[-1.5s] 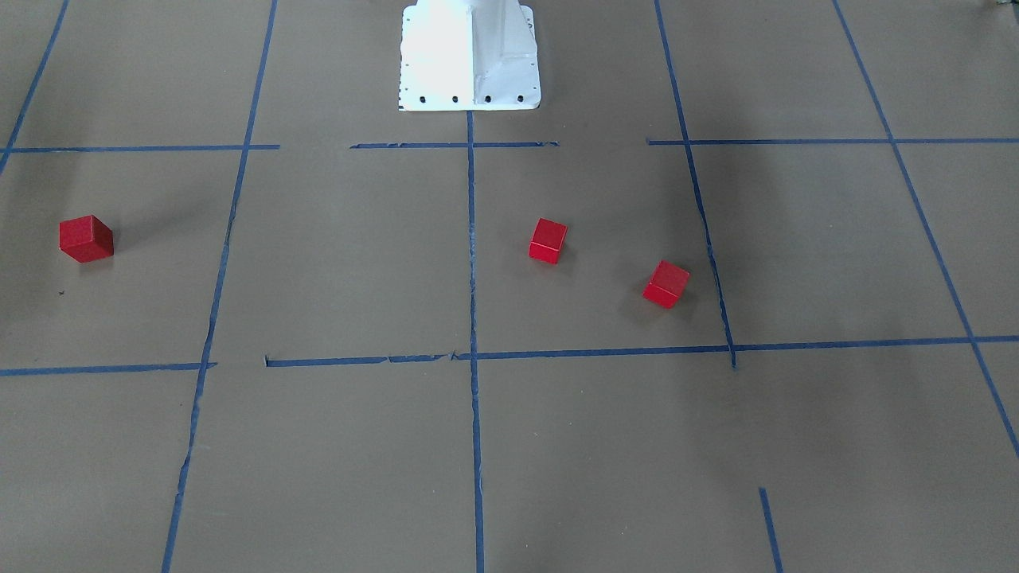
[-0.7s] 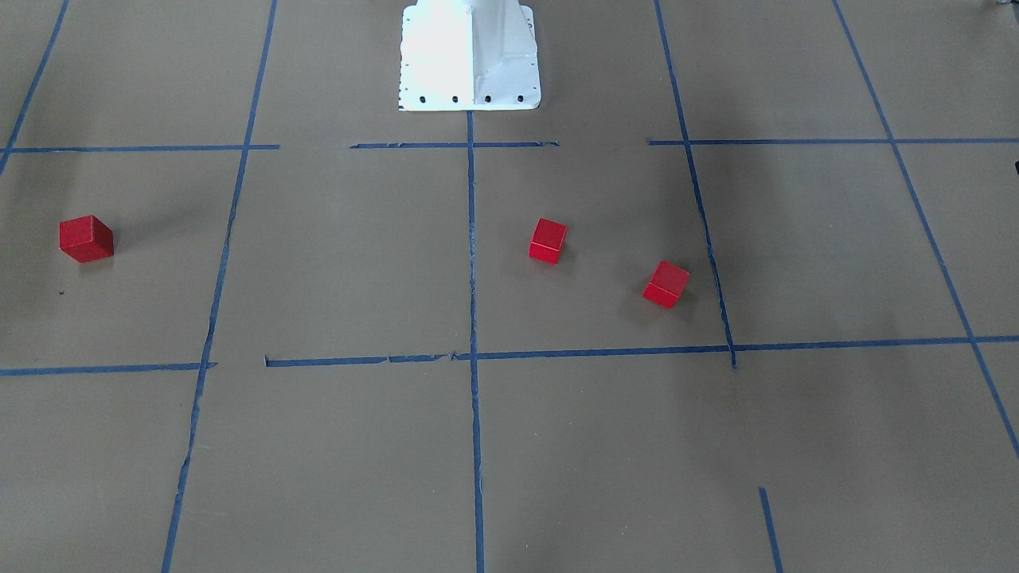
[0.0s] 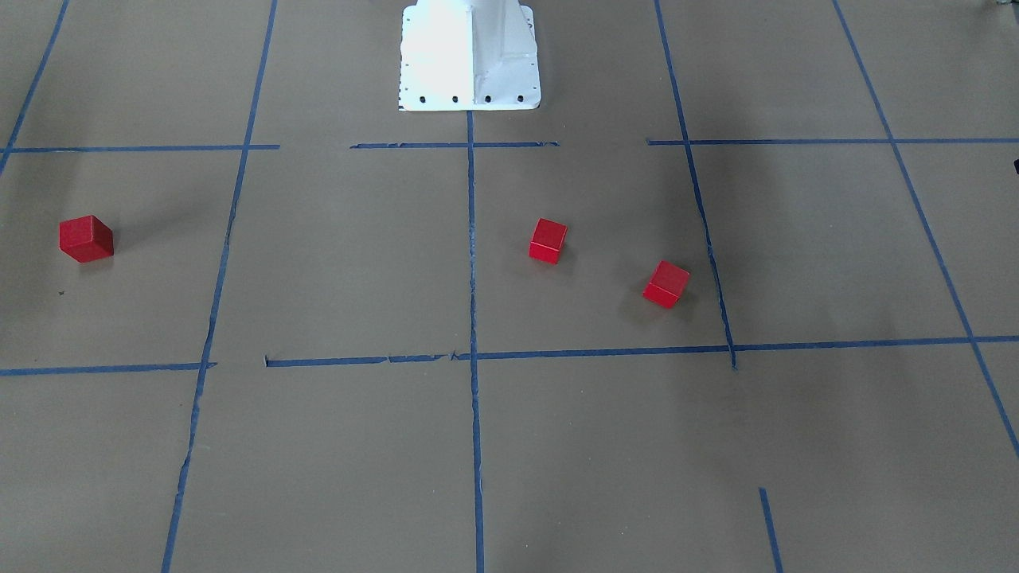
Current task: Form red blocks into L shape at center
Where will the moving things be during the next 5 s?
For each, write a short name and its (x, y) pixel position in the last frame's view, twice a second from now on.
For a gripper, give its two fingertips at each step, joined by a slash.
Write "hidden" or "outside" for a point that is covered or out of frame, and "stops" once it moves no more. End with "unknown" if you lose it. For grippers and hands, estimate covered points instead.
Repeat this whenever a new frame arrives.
robot's right gripper: outside outside outside outside outside (67, 213)/(13, 241) (105, 235)/(47, 256) (101, 239)/(41, 257) (110, 237)/(53, 254) (103, 242)/(67, 254) (117, 235)/(84, 247)

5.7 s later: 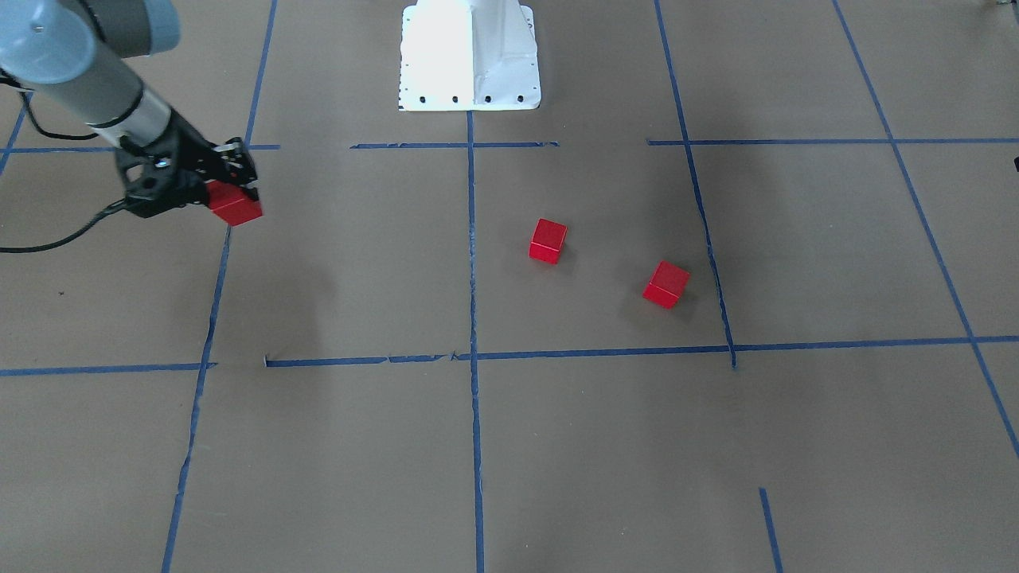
red block: (234, 201) (332, 195) (429, 189) (454, 197) (471, 202) stops
robot's left gripper: outside outside/(1017, 171) outside/(958, 189) (918, 229)/(861, 209) (906, 230)/(849, 211) (906, 229)/(849, 210) (907, 228)/(850, 210) (907, 226)/(851, 208) (896, 227)/(840, 207) (795, 230)/(742, 207) (699, 236)/(649, 207)
robot's right gripper: (274, 197)/(241, 209) (389, 186)/(357, 196) (465, 193)/(433, 200) (491, 210)/(460, 212) (490, 212)/(460, 213) (490, 211)/(459, 213) (489, 212)/(459, 213) (490, 211)/(458, 211) (500, 204)/(448, 206) (463, 194)/(408, 198) (419, 198)/(362, 202)

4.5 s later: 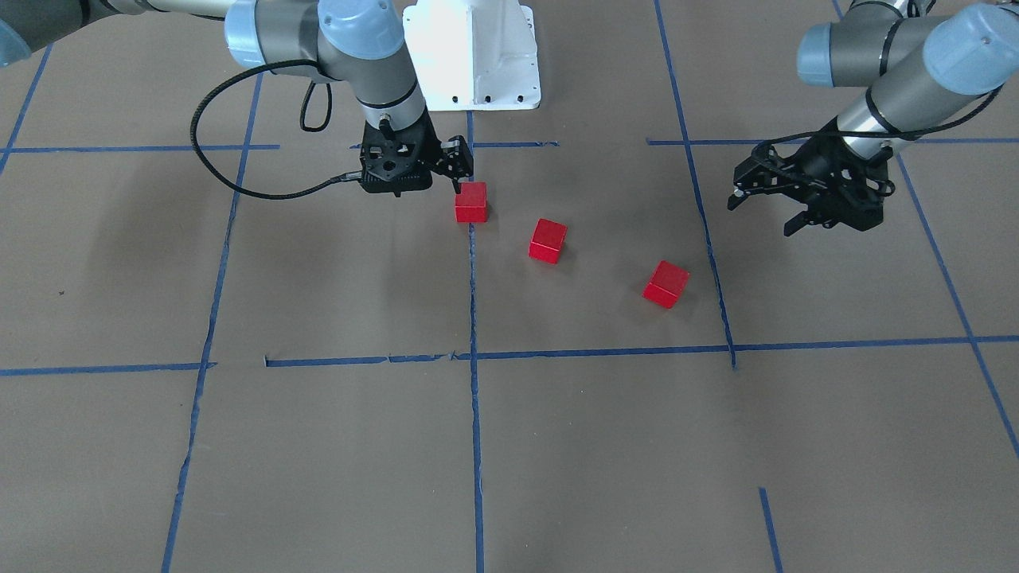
red block: (548, 240) (548, 240) (548, 240) (548, 240) (548, 240) (548, 240) (536, 241) (519, 243) (503, 242) (491, 237) (480, 231)
robot's left gripper: (790, 230)/(738, 207) (695, 236)/(645, 207) (618, 235)/(567, 209) (579, 242)/(529, 220) (578, 252)/(529, 231) (570, 248)/(520, 229) (565, 255)/(522, 238) (541, 255)/(511, 246) (506, 257)/(475, 254) (488, 242)/(457, 243) (486, 238)/(455, 239)
robot's right gripper: (462, 194)/(406, 198) (417, 198)/(360, 203) (380, 205)/(321, 209) (346, 203)/(287, 207) (339, 204)/(280, 207) (339, 204)/(280, 207) (337, 204)/(279, 207) (330, 198)/(272, 202) (306, 199)/(246, 200) stops

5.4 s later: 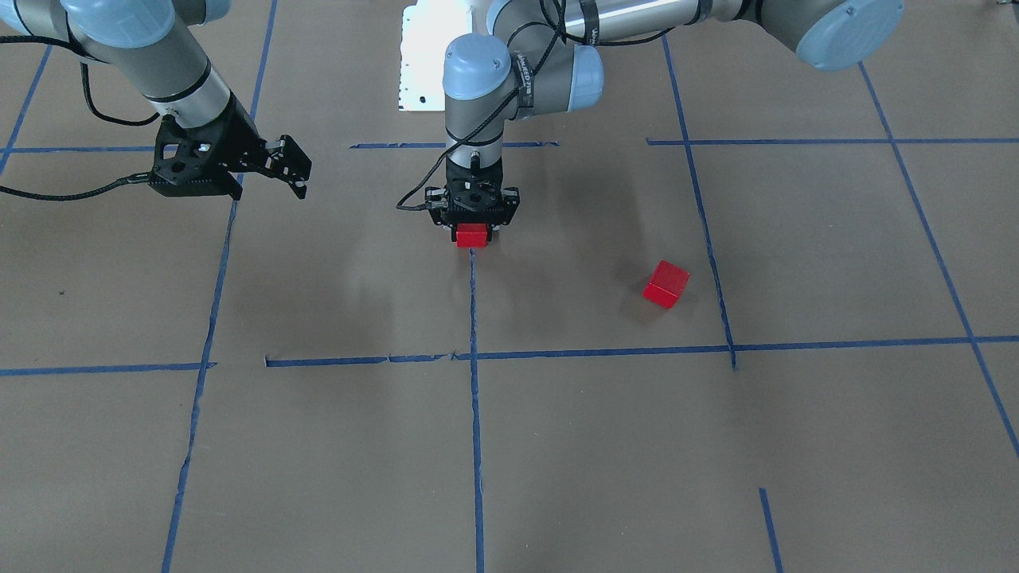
robot's left gripper: (487, 238)/(456, 238) (487, 238)/(457, 238) (489, 238)/(459, 238) (489, 238)/(459, 238) (495, 234)/(449, 234) (518, 230)/(468, 227) (615, 264)/(562, 257) (704, 296)/(648, 277) (714, 303)/(657, 281) (700, 295)/(645, 273) (695, 294)/(642, 272)

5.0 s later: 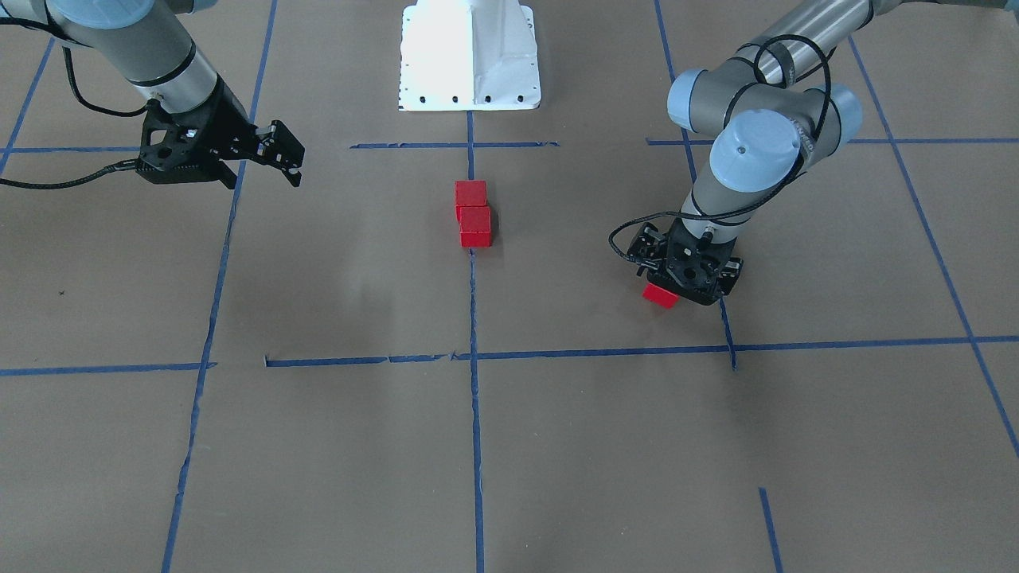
red block: (666, 283) (665, 284) (664, 285) (662, 283) (659, 282) (610, 251) (567, 225) (528, 201) (523, 208) (520, 215) (516, 223)
robot's left gripper: (695, 294)/(642, 272) (689, 294)/(638, 271) (688, 294)/(638, 272) (683, 295)/(641, 276) (669, 289)/(638, 279) (624, 257)/(593, 262) (572, 208)/(553, 229) (536, 192)/(528, 217) (525, 196)/(522, 222) (528, 204)/(526, 230) (519, 214)/(519, 240)

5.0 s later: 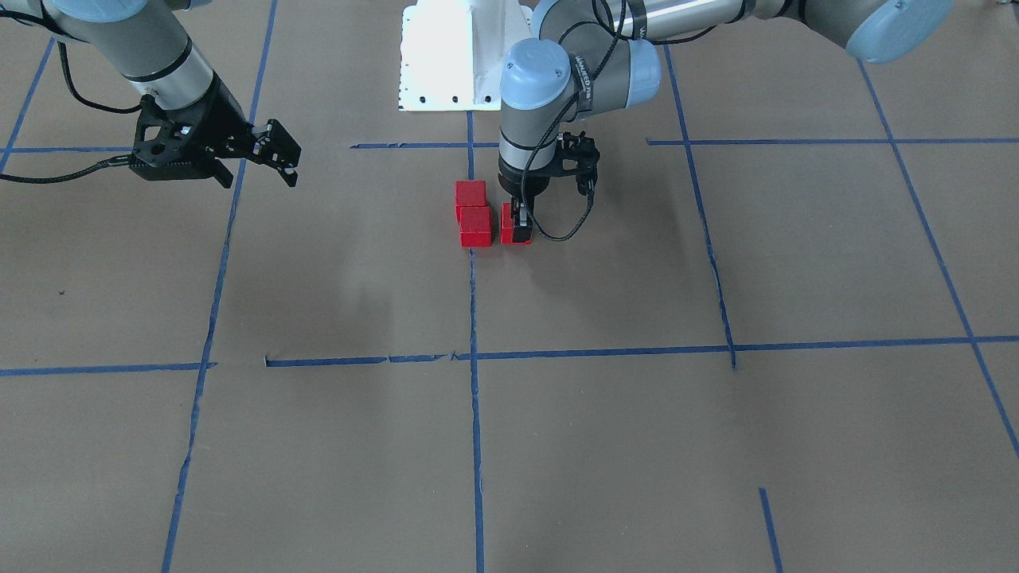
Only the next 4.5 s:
robot's left gripper: (518, 214)/(519, 240) (513, 215)/(514, 241) (510, 216)/(512, 242) (506, 218)/(508, 244) (506, 219)/(508, 245) (506, 218)/(507, 244) (505, 217)/(506, 243) (505, 217)/(506, 243) (505, 205)/(507, 248) (503, 199)/(502, 243)

